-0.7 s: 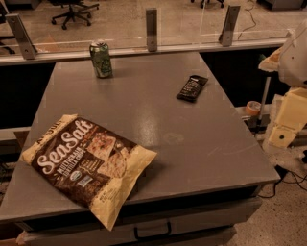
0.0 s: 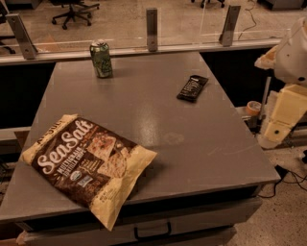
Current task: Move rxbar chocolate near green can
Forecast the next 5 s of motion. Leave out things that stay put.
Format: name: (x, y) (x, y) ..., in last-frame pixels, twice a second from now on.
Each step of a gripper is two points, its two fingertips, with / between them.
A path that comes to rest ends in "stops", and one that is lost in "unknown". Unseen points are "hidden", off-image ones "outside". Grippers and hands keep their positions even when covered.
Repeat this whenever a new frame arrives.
black rxbar chocolate bar: (192, 88) (192, 88) (192, 88) (192, 88) (192, 88) (191, 89) (190, 90) (184, 83) (179, 77) (167, 72) (143, 71)
robot gripper with yellow fingers: (267, 146)/(260, 139) (232, 128)/(229, 121) (210, 116)/(209, 109) (195, 107)/(195, 101) (179, 98)/(182, 92) (180, 96)/(181, 91) (181, 94)/(180, 90) (180, 82)/(178, 77) (178, 70)/(176, 65) (169, 61)/(166, 56) (145, 60)/(143, 56)

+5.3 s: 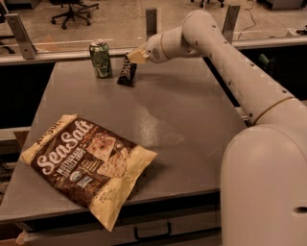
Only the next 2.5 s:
black rxbar chocolate bar: (128, 71) (120, 71) stops
robot gripper with yellow fingers: (130, 60)/(128, 55) (122, 61)/(121, 57) (121, 61)/(119, 57) (122, 61)/(121, 56) (132, 58)/(131, 54) (169, 46)/(167, 42)

